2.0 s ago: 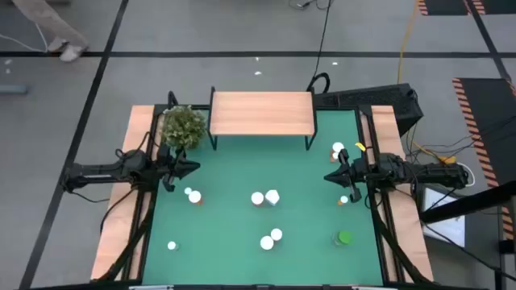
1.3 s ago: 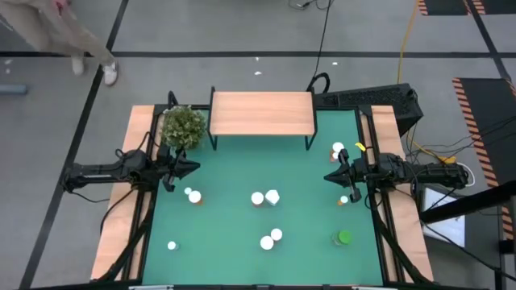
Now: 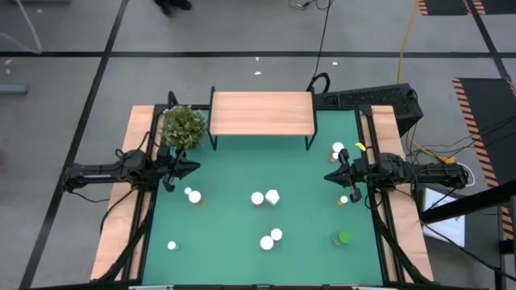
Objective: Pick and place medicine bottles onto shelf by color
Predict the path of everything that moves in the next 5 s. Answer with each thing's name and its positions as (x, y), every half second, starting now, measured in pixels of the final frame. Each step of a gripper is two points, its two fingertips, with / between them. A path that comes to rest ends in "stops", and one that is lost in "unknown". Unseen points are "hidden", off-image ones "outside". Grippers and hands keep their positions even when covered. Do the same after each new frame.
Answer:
left gripper: (200, 166)/(200, 164) (200, 166)/(200, 164) (197, 160)/(197, 158) (190, 145)/(189, 143) (175, 126)/(173, 125) (192, 132)/(191, 130) (198, 126)/(198, 125) (208, 138)/(208, 136) (213, 147)/(210, 139) (213, 151)/(210, 139) (213, 143)/(208, 132)
right gripper: (324, 179)/(324, 177) (333, 164)/(334, 162) (342, 145)/(342, 143) (345, 134)/(346, 132) (327, 147)/(327, 146) (317, 138)/(317, 136) (310, 147)/(310, 145) (278, 177)/(281, 165) (268, 203)/(270, 189) (270, 205)/(272, 191) (272, 201)/(272, 190)

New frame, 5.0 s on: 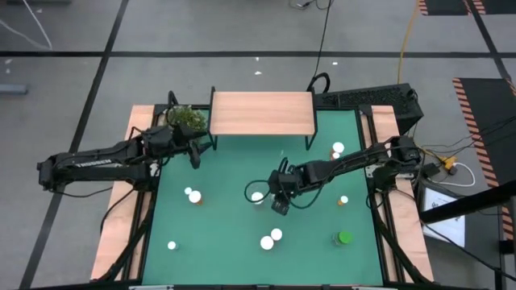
left gripper: (213, 143)/(208, 132) (216, 143)/(211, 133) (220, 143)/(215, 133) (223, 142)/(218, 134) (226, 141)/(221, 133) (229, 140)/(224, 132) (231, 138)/(226, 128) (233, 135)/(229, 123) (242, 150)/(240, 139) (252, 170)/(251, 159) (257, 185)/(255, 175)
right gripper: (272, 201)/(272, 190) (284, 163)/(283, 153) (296, 126)/(293, 116) (304, 103)/(299, 95) (306, 104)/(300, 95) (308, 111)/(302, 102) (311, 144)/(310, 134) (314, 178)/(318, 165) (312, 210)/(315, 197) (333, 240)/(331, 226) (347, 243)/(344, 230)

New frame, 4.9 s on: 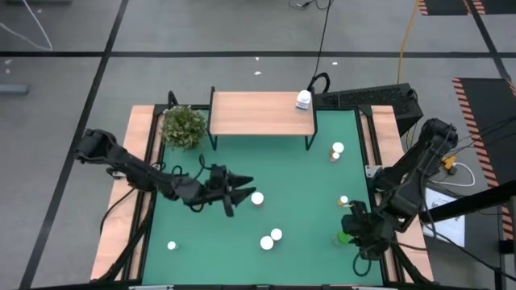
green-capped bottle: (342, 238) (343, 238) (344, 233) (347, 227) hidden hidden (365, 228) (355, 226) (340, 220) (325, 215) (322, 216)
left gripper: (256, 188)/(254, 179) (260, 172)/(257, 162) (261, 175)/(259, 164) (262, 176)/(260, 166) (261, 179)/(259, 169) (261, 178)/(259, 167) (263, 174)/(260, 164) (263, 172)/(261, 161) (262, 174)/(260, 163) (261, 176)/(258, 165) (261, 171)/(257, 160)
right gripper: (347, 243)/(343, 230) (348, 244)/(345, 230) (347, 242)/(344, 228) (346, 238)/(344, 225) (343, 244)/(343, 231) (336, 241)/(339, 228) (349, 237)/(344, 226) (360, 230)/(347, 222) (349, 227)/(341, 216) (337, 225)/(334, 210) (320, 222)/(318, 207)

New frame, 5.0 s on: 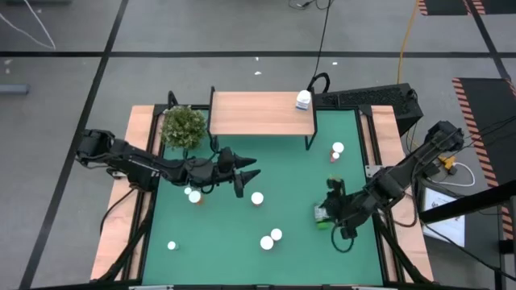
green-capped bottle: (322, 216) hidden (318, 211) (315, 209) (314, 206) (317, 198) (307, 191) (298, 184) (296, 184) (295, 184) (292, 182)
left gripper: (261, 171)/(257, 160) (259, 178)/(255, 168) (258, 179)/(254, 170) (258, 179)/(254, 169) (258, 178)/(254, 168) (260, 177)/(257, 166) (272, 180)/(269, 166) (284, 182)/(281, 165) (290, 183)/(288, 171) (293, 187)/(292, 174) (287, 198)/(284, 176)
right gripper: (320, 222)/(318, 207) (315, 223)/(317, 209) (311, 222)/(311, 211) (304, 217)/(302, 208) (311, 202)/(311, 191) (314, 207)/(319, 195) (304, 200)/(308, 187) (295, 192)/(296, 179) (291, 192)/(293, 179) stops

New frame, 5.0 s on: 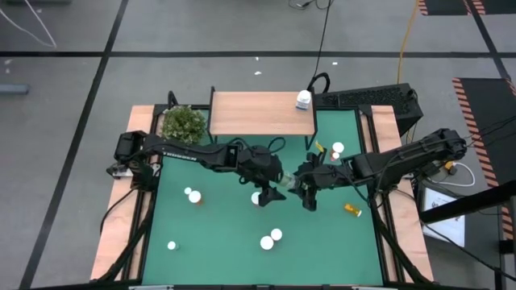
green-capped bottle: (292, 182) (295, 182) (297, 180) (298, 180) (300, 183) (299, 182) (296, 180) (296, 178) (296, 177) (297, 171) (297, 143)
left gripper: (286, 199)/(283, 176) (288, 192)/(286, 174) (290, 192)/(288, 176) (293, 192)/(290, 175) (296, 185)/(292, 167) (296, 187)/(292, 167) (298, 189)/(295, 170) (298, 182)/(298, 169) (296, 183)/(296, 168) (296, 174)/(293, 162) (298, 145)/(292, 134)
right gripper: (288, 191)/(294, 175) (289, 191)/(296, 174) (291, 189)/(298, 172) (294, 189)/(300, 173) (296, 193)/(302, 176) (295, 192)/(301, 175) (292, 191)/(299, 174) (291, 190)/(298, 173) (291, 186)/(298, 170) (290, 179)/(297, 163) (314, 150)/(318, 138)

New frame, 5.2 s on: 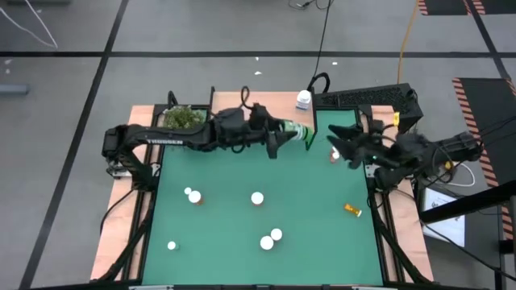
green-capped bottle: (297, 130) (300, 129) (302, 129) (302, 129) (306, 113) (308, 108) (309, 107) (306, 105) stops
left gripper: (298, 133)/(293, 122) (300, 131)/(296, 119) (301, 130)/(298, 118) (300, 132)/(298, 118) (274, 128)/(269, 111) (263, 125)/(255, 109) (257, 124)/(247, 108) (258, 121)/(247, 106) (258, 121)/(247, 105) (253, 122)/(242, 105) (235, 123)/(223, 106)
right gripper: (327, 137)/(328, 126) (323, 134)/(322, 123) (319, 133)/(318, 123) (312, 135)/(320, 126) (311, 120)/(316, 104) (309, 114)/(311, 99) stops

